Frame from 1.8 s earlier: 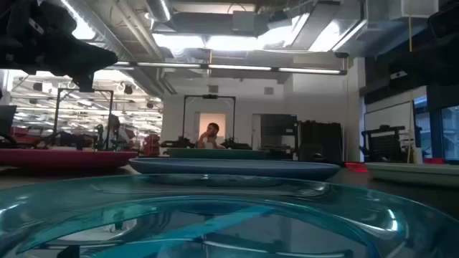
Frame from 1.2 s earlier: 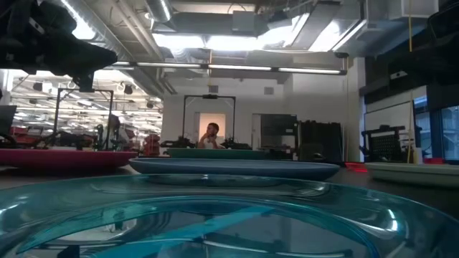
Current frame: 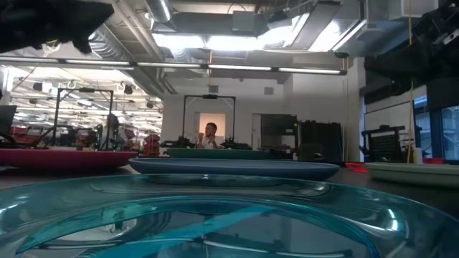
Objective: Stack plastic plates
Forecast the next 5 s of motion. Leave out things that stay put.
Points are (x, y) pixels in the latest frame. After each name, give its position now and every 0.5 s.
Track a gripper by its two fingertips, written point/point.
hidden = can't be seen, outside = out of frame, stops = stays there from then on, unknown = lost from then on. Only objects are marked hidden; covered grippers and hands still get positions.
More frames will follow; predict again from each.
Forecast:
left gripper: (113, 7)/(113, 13) (136, 14)/(136, 19) (159, 20)/(159, 26) (178, 24)/(178, 30) (179, 22)/(179, 29) (179, 17)/(178, 23) (184, 25)/(183, 31) (200, 63)/(198, 68) (207, 88)/(204, 92) (205, 97)/(202, 100) (203, 105)/(200, 108)
right gripper: (364, 67)/(365, 62) (354, 63)/(354, 59) (343, 59)/(342, 55) (337, 61)/(335, 56) (364, 98)/(344, 85) (391, 118)/(356, 93) (353, 102)/(337, 87) (315, 96)/(312, 92) (295, 112)/(291, 107) (271, 131)/(267, 124) (248, 150)/(243, 142)

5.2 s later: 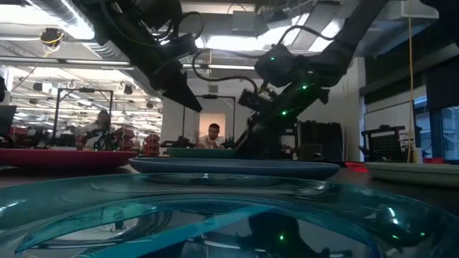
dark green plate: (217, 153) (227, 140) (237, 127) (229, 129) (230, 149) (234, 153) (234, 153) (233, 153) (225, 153) (205, 152) (205, 152)
opaque blue plate: (234, 169) (234, 169) (234, 169) (234, 169) (234, 169) (233, 169) (233, 169) (233, 169) (230, 169) (216, 169) (216, 169)
pale green plate: (420, 173) (420, 173) (420, 173) (420, 173) (420, 173) (420, 173) (420, 173) (412, 169) (378, 148) (376, 144) (391, 165)
left gripper: (202, 108)/(199, 112) (200, 94)/(198, 98) (199, 80)/(196, 84) (196, 56)/(193, 61) stops
right gripper: (238, 158)/(234, 149) (239, 143)/(236, 135) (240, 129)/(237, 121) (258, 127)/(260, 116) (279, 147)/(273, 137) (324, 146)/(302, 139) (433, 176)/(409, 164) (446, 183)/(427, 163) (406, 143)/(401, 133) (402, 133)/(397, 125) (396, 123)/(380, 122)

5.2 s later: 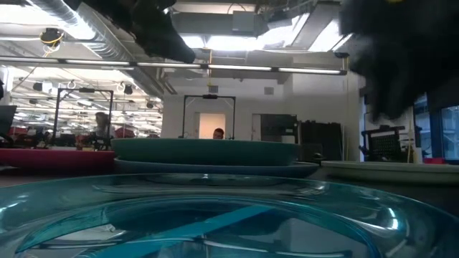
dark green plate: (205, 152) (205, 152) (205, 152) (209, 152) (214, 152) (223, 152) (233, 153) (241, 153) stops
opaque blue plate: (216, 169) (216, 169) (216, 169) (216, 169) (216, 169) (221, 169) (227, 170) (232, 170) stops
opaque crimson plate: (63, 159) (63, 159) (63, 159) (62, 159) (61, 159) (74, 141) (92, 118) (118, 100) (178, 96) (239, 92) (238, 126)
left gripper: (195, 56)/(191, 62) (180, 24)/(176, 30) (157, 4)/(154, 11) (156, 5)/(154, 13) stops
right gripper: (393, 119)/(373, 120) (239, 66)/(235, 63) (144, 86)/(140, 82) (118, 118)/(116, 112) (91, 150)/(92, 143) (89, 139)/(90, 130) (93, 116)/(95, 107) (109, 96)/(112, 86) (178, 86)/(181, 77) (247, 77)/(250, 67) (245, 117)/(247, 109)

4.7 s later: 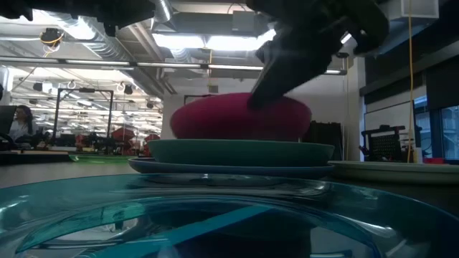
pale green plate: (399, 173) (399, 173) (399, 173) (399, 173) (390, 165) (340, 128) (290, 91) (256, 81) (258, 108) hidden hidden
opaque crimson plate: (240, 120) (237, 130) hidden hidden hidden hidden hidden hidden hidden hidden hidden
right gripper: (250, 108)/(252, 98) (242, 124)/(243, 115) (262, 83)/(256, 77) (369, 121)/(356, 120) (422, 172)/(401, 157) (367, 122)/(357, 109) (312, 72)/(312, 61) (278, 52)/(283, 43) (280, 84)/(284, 75) (278, 98)/(273, 92) (379, 105)/(344, 72)

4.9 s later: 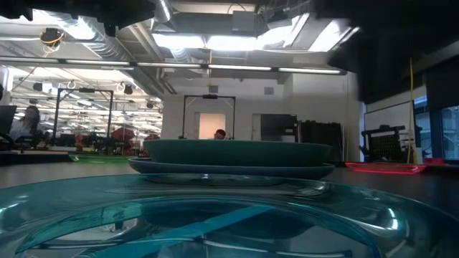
translucent orange plate: hidden hidden hidden hidden (380, 59) (275, 99) (252, 116) hidden hidden hidden hidden
right gripper: (366, 102)/(330, 63) (430, 120)/(400, 108) (426, 144)/(400, 130) (399, 124)/(378, 109) (350, 67)/(337, 51) (277, 81)/(275, 74) (263, 101)/(261, 96) (268, 125)/(261, 119) (273, 145)/(263, 139) (325, 105)/(322, 102) (351, 137)/(346, 132)

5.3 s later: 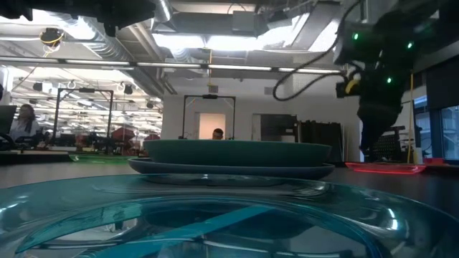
translucent pink plate: (385, 168) (385, 168) (385, 168) (381, 167) (363, 160) (321, 137) (285, 107) (263, 98) (259, 113) hidden hidden
right gripper: (367, 156)/(361, 149) (365, 168)/(362, 159) (363, 172)/(363, 163) (364, 171)/(364, 164) (353, 162)/(353, 155) (319, 132)/(317, 126) (290, 91)/(288, 86) (279, 77)/(276, 72) (278, 101)/(273, 96) (283, 122)/(273, 117) (252, 96)/(245, 88)

